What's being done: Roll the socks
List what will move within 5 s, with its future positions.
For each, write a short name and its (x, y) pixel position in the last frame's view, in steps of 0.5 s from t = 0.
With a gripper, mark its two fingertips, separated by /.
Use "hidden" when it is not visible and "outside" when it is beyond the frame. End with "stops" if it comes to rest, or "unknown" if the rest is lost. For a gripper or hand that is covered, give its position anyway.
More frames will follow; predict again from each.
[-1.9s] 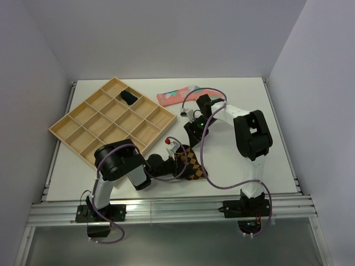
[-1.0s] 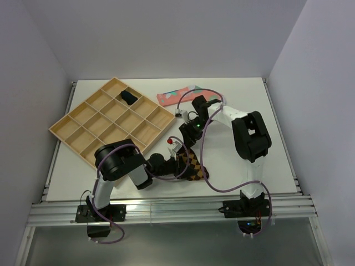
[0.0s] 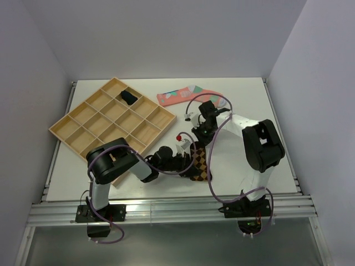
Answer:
brown argyle sock: (200, 162) (198, 157) (200, 156) (200, 156) (200, 156) (199, 156) (198, 156) (197, 156) (194, 157) stops
robot's left gripper: (199, 173)/(201, 173) (196, 167)/(197, 167) (200, 164)/(201, 163) (199, 165)/(201, 164) (199, 165)/(200, 164) (199, 165)/(200, 165) (198, 167)/(199, 167) (197, 168)/(198, 168) (194, 164)/(195, 163) (184, 154)/(184, 154) (187, 153)/(187, 153)
robot's right gripper: (202, 146)/(202, 146) (203, 142)/(203, 142) (202, 139)/(206, 134) (211, 149)/(213, 141) (210, 173)/(209, 163) (209, 175)/(207, 164) (207, 176)/(205, 164) (204, 175)/(201, 166) (201, 171)/(200, 168) stops

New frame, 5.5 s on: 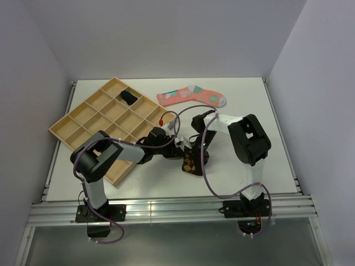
brown argyle sock: (194, 161) (194, 161) (195, 161) (195, 161) (195, 161) (195, 163) (195, 164) (194, 164) (193, 164) (191, 166) (190, 169)
robot's left gripper: (183, 154)/(185, 154) (175, 164)/(177, 165) (193, 157)/(197, 162) (192, 162)/(196, 167) (195, 165)/(195, 165) (195, 167)/(195, 167) (197, 169)/(197, 169) (196, 169)/(196, 169) (196, 169)/(196, 169) (194, 169)/(194, 169) (182, 167)/(185, 167)
robot's right gripper: (197, 172)/(197, 171) (198, 172)/(198, 171) (198, 171)/(199, 170) (199, 170)/(200, 170) (199, 169)/(201, 167) (199, 156)/(202, 151) (208, 168)/(209, 157) (207, 180)/(206, 168) (202, 179)/(201, 167) (198, 172)/(198, 169) (199, 173)/(198, 169)

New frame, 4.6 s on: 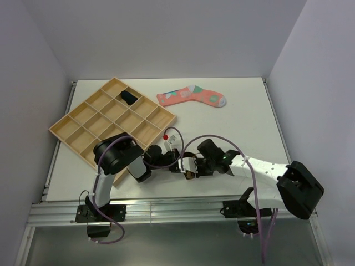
brown argyle sock: (190, 167) (190, 169) (194, 169) (195, 168) (195, 166) (195, 165) (195, 165) (195, 165) (197, 165) stops
robot's left gripper: (192, 169)/(193, 169) (178, 168)/(181, 167) (188, 163)/(189, 163) (190, 161)/(190, 161) (180, 168)/(183, 169) (184, 162)/(189, 166) (186, 160)/(192, 166) (191, 162)/(194, 166) (195, 164)/(195, 164) stops
robot's right gripper: (198, 172)/(197, 169) (199, 172)/(199, 169) (203, 174)/(203, 170) (199, 174)/(199, 171) (198, 173)/(199, 171) (197, 172)/(199, 171) (197, 172)/(199, 171) (198, 171)/(200, 170) (200, 170)/(205, 167) (206, 156)/(211, 150) (212, 163)/(215, 152)

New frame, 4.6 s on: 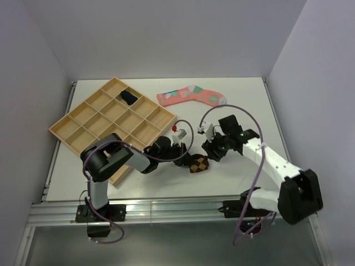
brown argyle sock: (199, 163) (197, 163) (196, 163) (195, 162) (193, 161) (190, 158) (189, 155) (189, 153) stops
robot's left gripper: (196, 162)/(196, 162) (196, 161)/(196, 161) (195, 160)/(195, 160) (194, 160)/(194, 160) (194, 160)/(194, 160) (188, 155)/(190, 154) (171, 157)/(176, 154) (182, 165)/(187, 160) (184, 159)/(188, 152) (184, 156)/(188, 149) (185, 154)/(189, 147)
robot's right gripper: (209, 157)/(213, 149) (210, 165)/(213, 152) (206, 172)/(206, 159) (203, 170)/(202, 156) (201, 167)/(200, 157) (198, 161)/(198, 158) (194, 158)/(194, 154) stops

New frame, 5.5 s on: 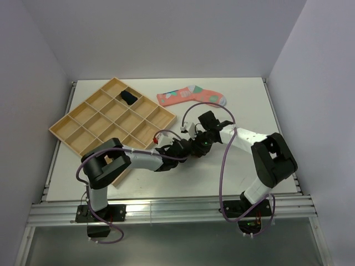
brown argyle sock: (193, 151) (197, 149) (198, 146) (191, 132) (170, 111) (148, 97) (146, 106) stops
robot's left gripper: (190, 149)/(191, 146) (195, 148)/(196, 147) (192, 143)/(193, 142) (186, 135)/(186, 135) (162, 94)/(163, 93) (144, 98)/(144, 98) (143, 106)/(143, 106) (144, 105)/(144, 105) (140, 108)/(145, 104) (138, 109)/(144, 103) (136, 106)/(143, 100)
robot's right gripper: (196, 155)/(198, 152) (202, 156)/(207, 148) (215, 153)/(222, 144) (223, 146)/(232, 138) (230, 139)/(239, 132) (233, 139)/(242, 133) (233, 140)/(242, 134) (233, 143)/(241, 136) (233, 145)/(241, 138) stops

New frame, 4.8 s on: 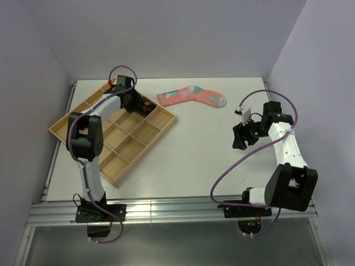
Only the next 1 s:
robot's left gripper: (136, 109)/(143, 103) (137, 96)/(144, 90) (169, 127)/(177, 125)
robot's right gripper: (233, 146)/(241, 140) (232, 145)/(240, 138) (230, 135)/(241, 127)

